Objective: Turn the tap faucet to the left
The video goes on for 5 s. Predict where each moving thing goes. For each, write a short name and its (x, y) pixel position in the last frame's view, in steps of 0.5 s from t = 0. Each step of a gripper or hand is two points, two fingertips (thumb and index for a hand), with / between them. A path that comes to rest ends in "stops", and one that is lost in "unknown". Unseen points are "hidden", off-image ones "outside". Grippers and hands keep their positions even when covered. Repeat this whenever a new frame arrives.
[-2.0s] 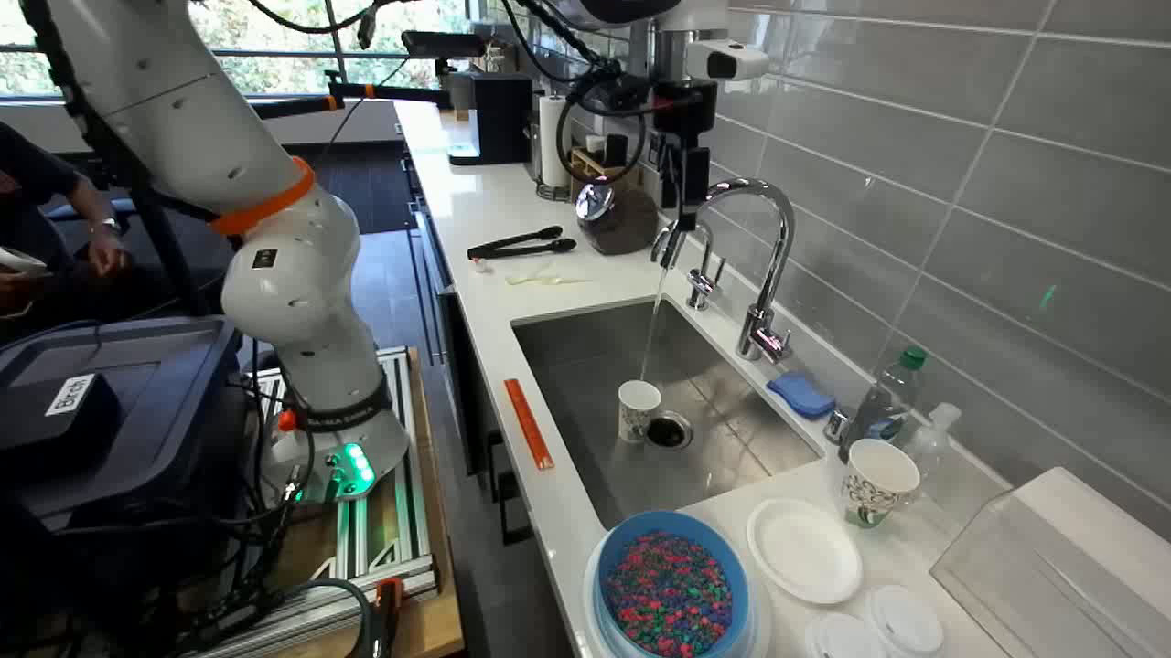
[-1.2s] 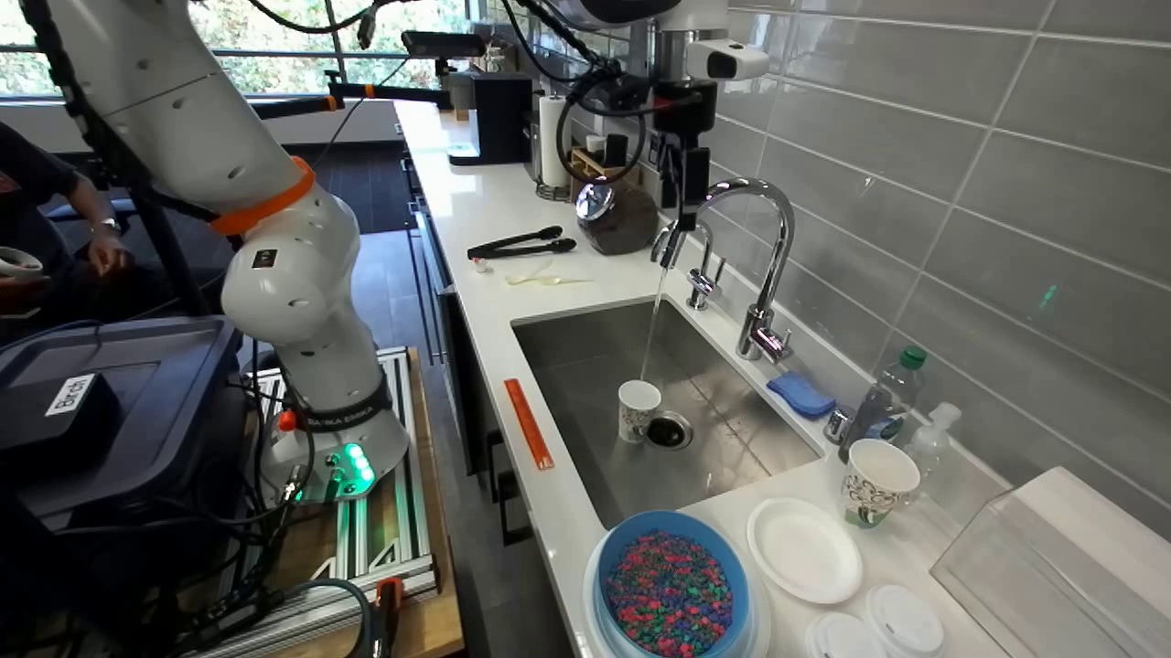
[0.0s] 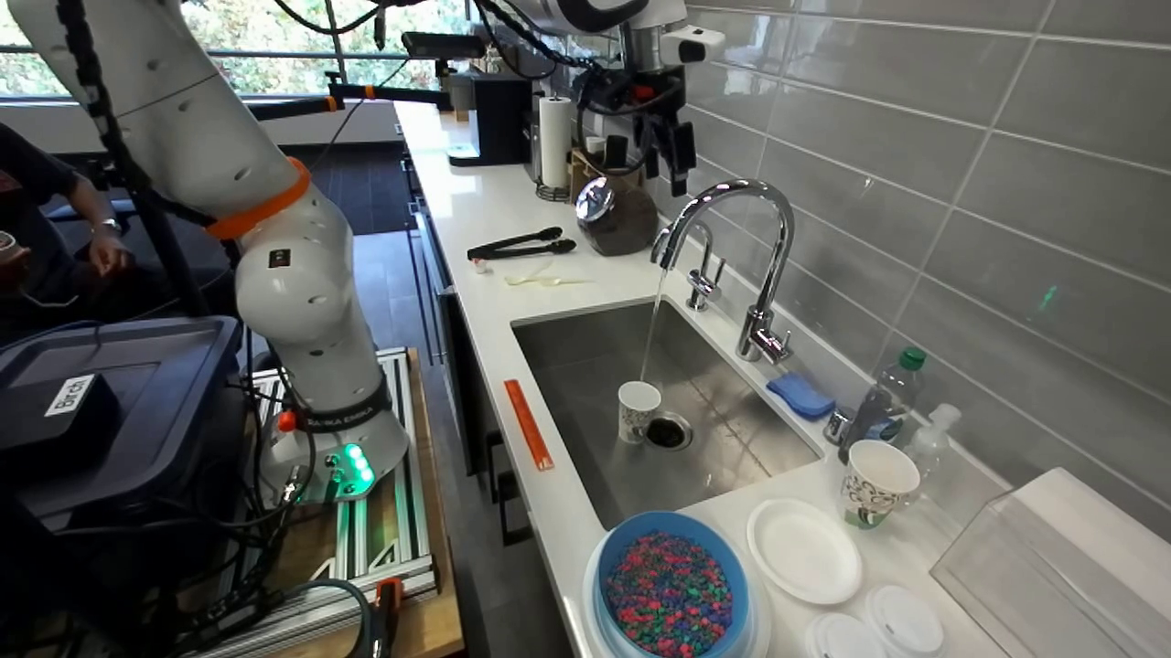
gripper: (681, 194)/(655, 178) (679, 192)/(650, 177) (672, 196)/(646, 181) (678, 201)/(654, 184) (674, 209)/(650, 191) (675, 215)/(653, 197) (672, 223)/(653, 205) (667, 225)/(659, 217) (681, 227)/(667, 212) (686, 231)/(669, 216) (683, 232)/(676, 226)

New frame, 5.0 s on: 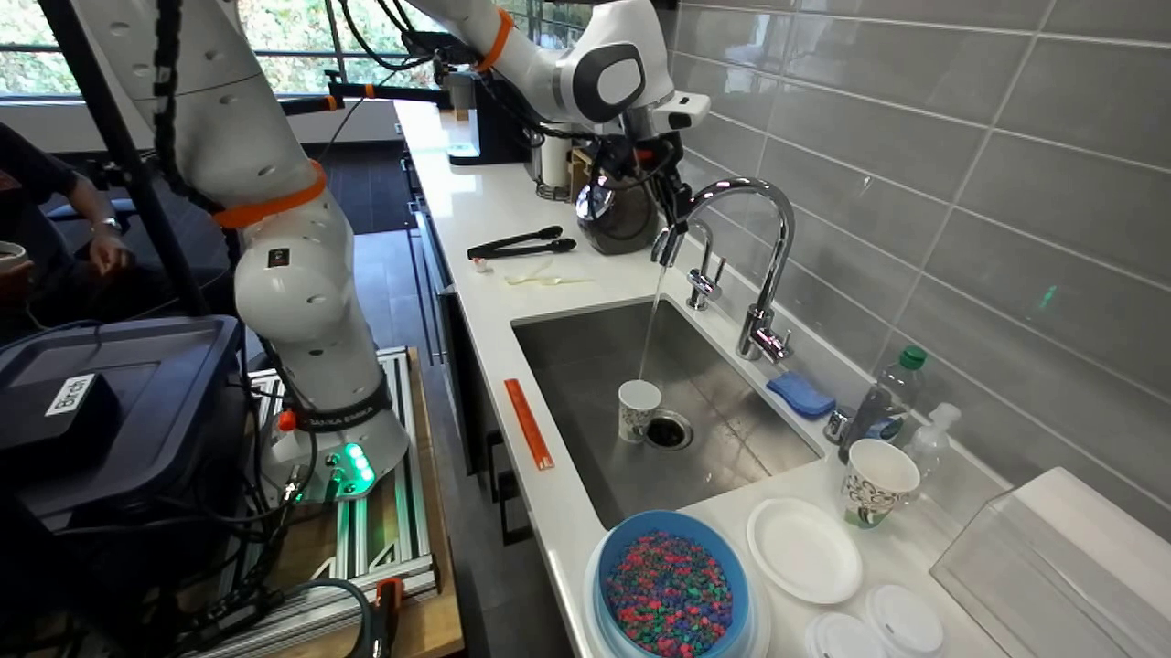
human hand on the left: (22, 261)/(31, 271) (14, 265)/(22, 276) (9, 271)/(17, 281) (9, 271)/(17, 281) (11, 263)/(18, 274) (14, 252)/(21, 262) (17, 241)/(24, 250) (13, 230)/(22, 239) stops
gripper: (683, 232)/(676, 226) (684, 232)/(676, 226) (690, 239)/(683, 232) (700, 248)/(694, 241) (702, 249)/(695, 242) (695, 242)/(688, 236) (687, 234)/(680, 227) (682, 227)/(674, 220) stops

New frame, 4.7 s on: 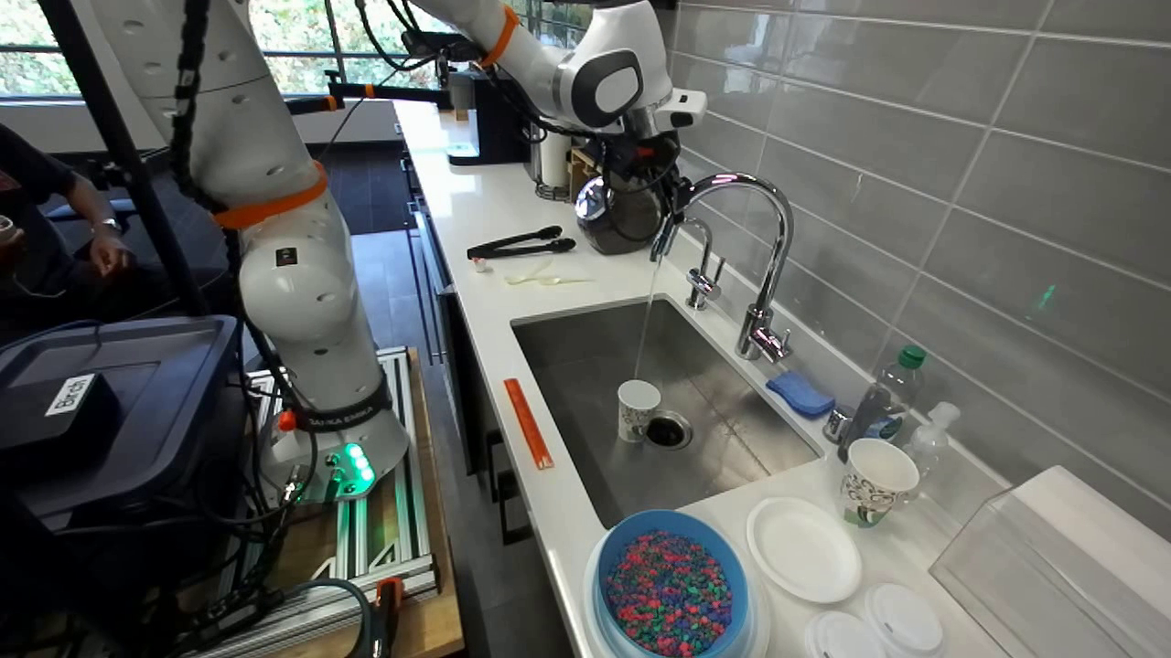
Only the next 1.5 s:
gripper: (679, 221)/(670, 215) (678, 218)/(665, 211) (672, 207)/(642, 193) (666, 212)/(634, 199)

